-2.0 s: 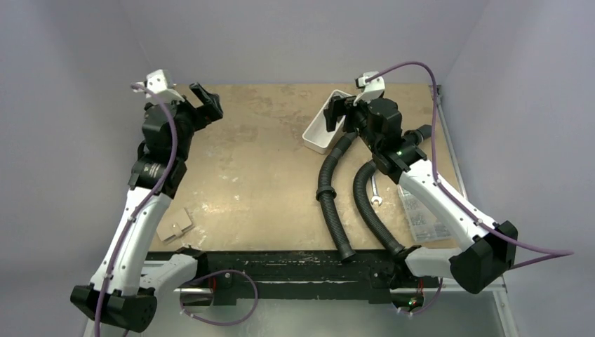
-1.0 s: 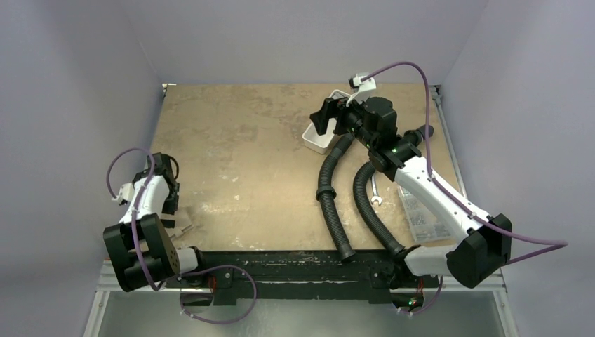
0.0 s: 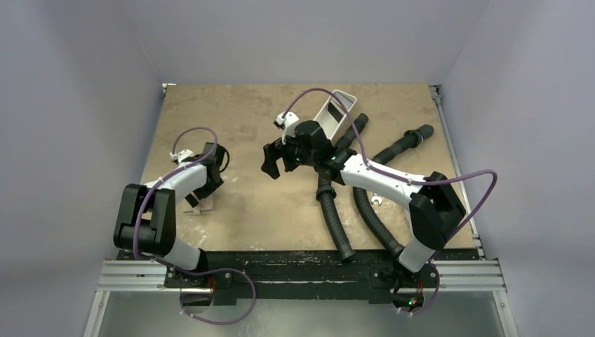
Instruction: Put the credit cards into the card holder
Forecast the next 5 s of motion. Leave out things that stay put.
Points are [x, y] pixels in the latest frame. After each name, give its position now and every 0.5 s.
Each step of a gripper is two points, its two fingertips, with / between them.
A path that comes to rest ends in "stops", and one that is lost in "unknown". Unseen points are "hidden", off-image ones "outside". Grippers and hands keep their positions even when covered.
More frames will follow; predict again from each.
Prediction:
beige card holder with blue sleeves: [199, 204] [212, 198] [224, 192] [229, 189] [229, 190] [229, 190] [229, 190] [232, 189] stops
robot's left gripper: [195, 203]/[212, 190] [199, 175]/[218, 160] [218, 192]/[225, 183] [220, 191]/[227, 182] [223, 190]/[226, 186] [223, 193]/[226, 188] [219, 206]/[224, 199] [229, 179]/[233, 176] [238, 198]/[239, 197] [238, 207]/[238, 206] [237, 206]/[237, 206]
robot's right gripper: [264, 166]/[283, 152] [257, 168]/[274, 159] [240, 173]/[240, 173] [235, 181]/[235, 181] [235, 180]/[235, 180] [235, 181]/[235, 181] [235, 181]/[235, 181] [235, 182]/[237, 181] [255, 183]/[266, 181] [248, 188]/[255, 190] [248, 188]/[256, 191]

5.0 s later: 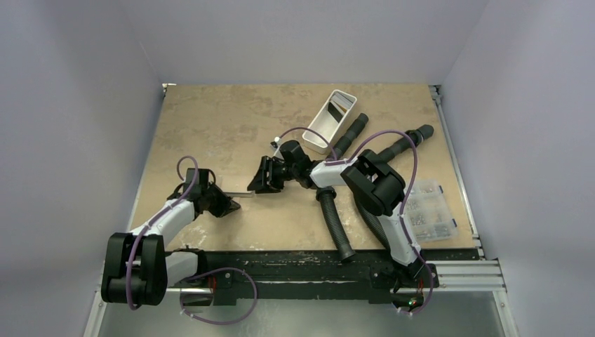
beige card holder with blue sleeves: [236, 187] [235, 186] [230, 180] [229, 176] [228, 175] [228, 175] [228, 174] [226, 173] [223, 172] stops
robot's left gripper: [237, 206]/[237, 206] [236, 206]/[237, 206] [236, 206]/[236, 206] [226, 175]/[231, 171] [230, 166]/[231, 164] [231, 163]/[232, 161] [231, 163]/[232, 161] [227, 163]/[234, 155] [204, 152]/[216, 143] [222, 173]/[230, 165] [243, 165]/[251, 162]
robot's right gripper: [248, 189]/[256, 192] [240, 182]/[246, 185] [241, 165]/[246, 168] [239, 161]/[246, 163] [247, 171]/[257, 170] [235, 182]/[246, 180] [232, 177]/[242, 175] [228, 168]/[237, 168] [230, 160]/[236, 162] [241, 154]/[250, 153] [254, 159]/[263, 157]

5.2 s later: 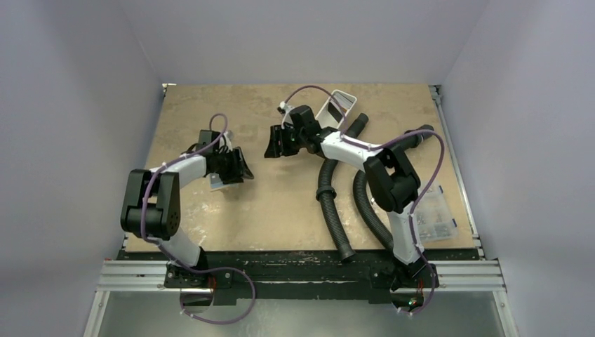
beige card holder with blue sleeves: [222, 168] [222, 168] [232, 170] [240, 177] [247, 184] [253, 188] stops
robot's left gripper: [243, 180]/[253, 176] [200, 165]/[219, 152] [219, 160]/[233, 151] [237, 170]/[255, 165] [216, 181]/[228, 174] [230, 188]/[239, 182] [234, 181]/[246, 175] [235, 194]/[247, 188] [241, 192]/[251, 187] [251, 183]/[259, 178] [264, 187]/[276, 181]
robot's right gripper: [265, 156]/[274, 154] [271, 164]/[282, 162] [271, 161]/[282, 157] [268, 167]/[276, 164] [240, 180]/[243, 179] [263, 183]/[263, 183] [264, 182]/[265, 182] [264, 182]/[264, 182] [263, 183]/[263, 182] [266, 183]/[268, 184] [276, 175]/[280, 176]

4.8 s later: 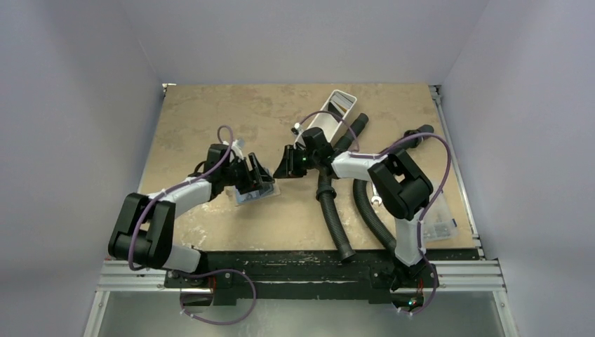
robot's left gripper: [262, 186]/[273, 180] [239, 175]/[253, 168] [236, 190]/[251, 181] [239, 193]/[255, 184] [249, 188]/[263, 180] [247, 188]/[261, 180] [242, 183]/[254, 177] [244, 148]/[262, 144] [246, 147]/[265, 148] stops
robot's right gripper: [274, 176]/[277, 176] [265, 176]/[266, 176] [266, 183]/[267, 183] [266, 183]/[266, 183] [266, 183]/[266, 183] [274, 181]/[276, 181] [263, 184]/[267, 183] [274, 163]/[288, 158] [327, 113]/[352, 104] [339, 108]/[360, 98] [333, 114]/[350, 99]

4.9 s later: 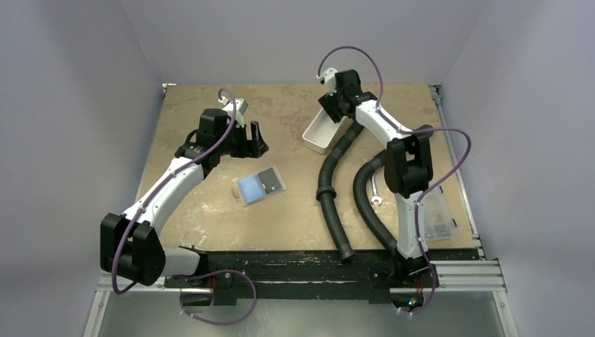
robot's right gripper: [335, 114]/[353, 100] [333, 117]/[347, 102] [337, 111]/[346, 101] [338, 108]/[342, 104] [339, 107]/[341, 105] [339, 107]/[341, 105] [338, 105]/[340, 103] [333, 111]/[345, 98] [335, 111]/[346, 99] [340, 107]/[346, 101] [343, 104]/[344, 103]

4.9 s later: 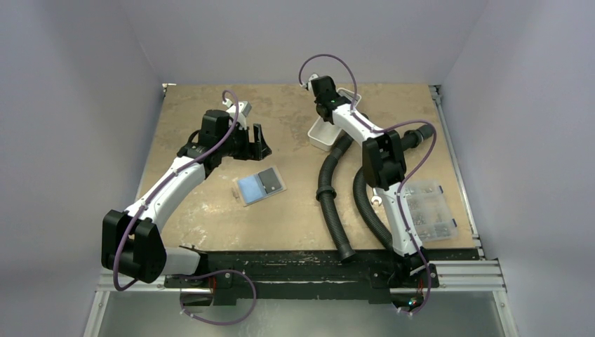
black credit card: hidden hidden [342, 110] [323, 112] [280, 149] [270, 176] [269, 182] [265, 182] [261, 181] [259, 184] [256, 187]
robot's left gripper: [253, 149]/[271, 151] [253, 149]/[271, 151] [253, 150]/[271, 151] [254, 151]/[272, 153] [248, 180]/[255, 178] [247, 192]/[250, 191] [246, 192]/[248, 191] [246, 192]/[247, 191] [246, 192]/[247, 191] [245, 191]/[247, 191] [236, 182]/[237, 182]
robot's right gripper: [343, 105]/[345, 103] [342, 105]/[343, 105] [342, 98]/[342, 98] [333, 91]/[333, 91] [278, 153]/[278, 153] [275, 174]/[275, 174] [275, 179]/[275, 179] [271, 178]/[271, 178] [266, 178]/[266, 178] [264, 183]/[265, 183] [262, 185]/[262, 185]

